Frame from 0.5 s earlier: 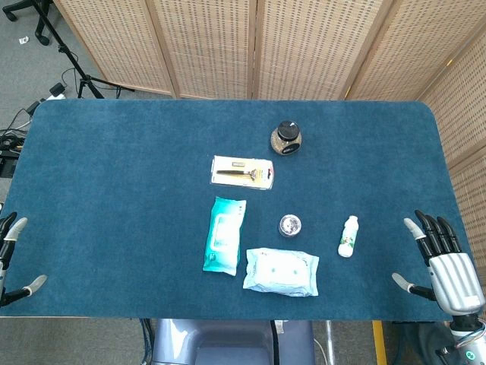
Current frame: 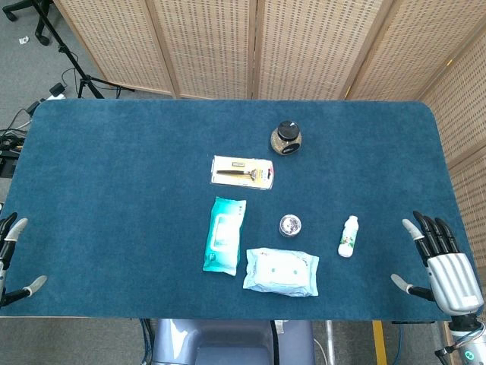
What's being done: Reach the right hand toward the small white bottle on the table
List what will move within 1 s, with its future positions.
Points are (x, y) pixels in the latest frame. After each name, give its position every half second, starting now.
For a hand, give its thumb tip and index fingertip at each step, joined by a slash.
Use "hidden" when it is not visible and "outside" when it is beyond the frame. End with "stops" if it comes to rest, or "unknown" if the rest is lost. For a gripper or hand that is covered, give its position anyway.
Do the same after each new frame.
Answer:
left robot hand: (44, 278)/(25, 221) (46, 271)/(27, 214) (53, 264)/(36, 207)
right robot hand: (393, 276)/(405, 221) (386, 256)/(367, 212) (339, 252)/(311, 226)

